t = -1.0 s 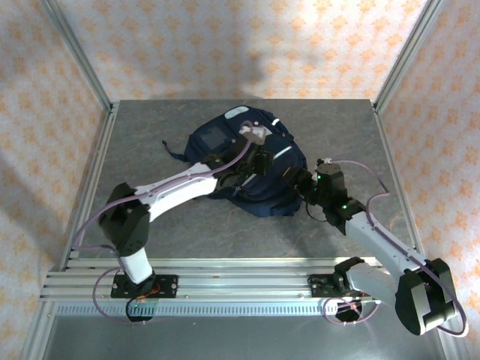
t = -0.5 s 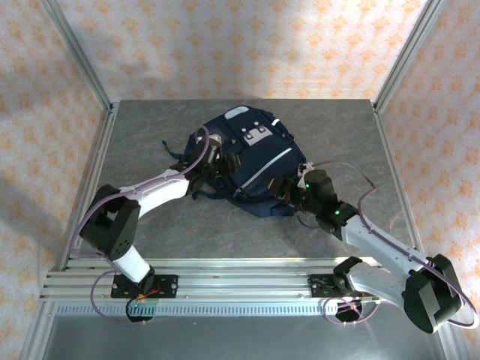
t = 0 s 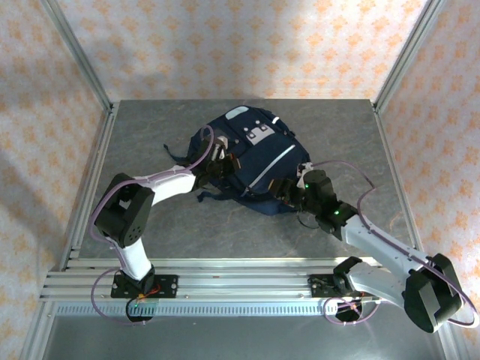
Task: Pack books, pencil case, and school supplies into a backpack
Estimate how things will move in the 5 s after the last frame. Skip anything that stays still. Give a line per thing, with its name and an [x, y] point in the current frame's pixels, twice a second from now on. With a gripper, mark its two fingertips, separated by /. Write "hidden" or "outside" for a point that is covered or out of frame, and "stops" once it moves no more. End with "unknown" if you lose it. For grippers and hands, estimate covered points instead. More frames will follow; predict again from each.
left gripper: [236, 158]/[237, 170] [237, 151]/[242, 158] [238, 149]/[243, 156] [238, 148]/[243, 155] [236, 149]/[241, 156] [234, 146]/[238, 154] [227, 127]/[230, 137] [220, 155]/[224, 166] [229, 168]/[232, 178] [222, 154]/[225, 164] [213, 139]/[217, 150]
right gripper: [269, 189]/[274, 180] [251, 189]/[253, 179] [250, 187]/[252, 178] [250, 186]/[252, 179] [269, 191]/[271, 184] [268, 194]/[269, 187] [236, 190]/[238, 182] [233, 191]/[235, 182] [240, 190]/[242, 182] [251, 189]/[253, 181] [234, 194]/[235, 185]

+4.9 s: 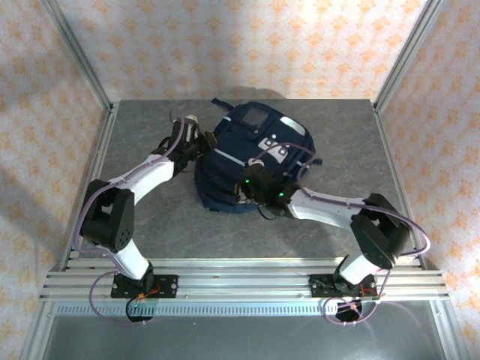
left gripper: [211, 133]/[215, 144] [220, 161]/[223, 172] [222, 169]/[226, 178] [217, 165]/[220, 174] [213, 162]/[216, 171] [213, 160]/[217, 168] [213, 159]/[217, 167] [213, 159]/[217, 167] [214, 156]/[218, 164] [210, 138]/[213, 149] [189, 141]/[200, 147]
right gripper: [235, 194]/[237, 185] [227, 195]/[229, 186] [228, 195]/[230, 187] [264, 183]/[264, 176] [269, 183]/[271, 173] [245, 202]/[245, 190] [239, 206]/[239, 192] [234, 205]/[234, 194] [256, 194]/[257, 182] [263, 170]/[266, 155] [280, 161]/[290, 152]

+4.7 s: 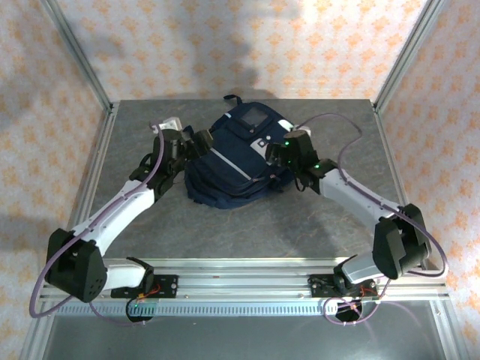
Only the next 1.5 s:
left gripper: [208, 131]/[211, 142] [177, 147]/[192, 150] [146, 163]/[173, 157] [121, 176]/[157, 163]
right gripper: [266, 160]/[269, 145] [290, 162]/[305, 157] [313, 163]/[340, 170] [332, 164]/[368, 180]

